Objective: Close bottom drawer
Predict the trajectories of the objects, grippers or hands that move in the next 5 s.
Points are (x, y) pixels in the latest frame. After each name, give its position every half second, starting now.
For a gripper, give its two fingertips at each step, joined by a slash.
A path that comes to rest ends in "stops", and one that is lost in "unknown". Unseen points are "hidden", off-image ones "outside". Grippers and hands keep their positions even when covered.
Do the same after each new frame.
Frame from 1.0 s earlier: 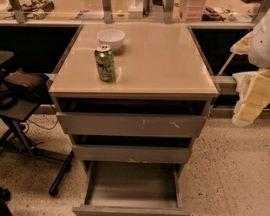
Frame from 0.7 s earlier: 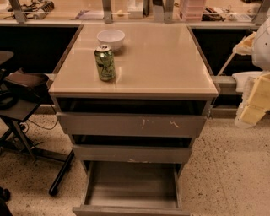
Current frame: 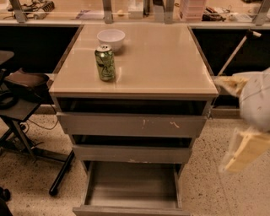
robot gripper: (214, 81)/(223, 169) (181, 123)/(189, 196) (167, 165)/(174, 214) (167, 166)/(171, 214) (181, 169)/(182, 214) (197, 172)/(195, 214) (201, 176)/(199, 214) (201, 188)/(200, 214) (201, 213)/(200, 214) outside outside

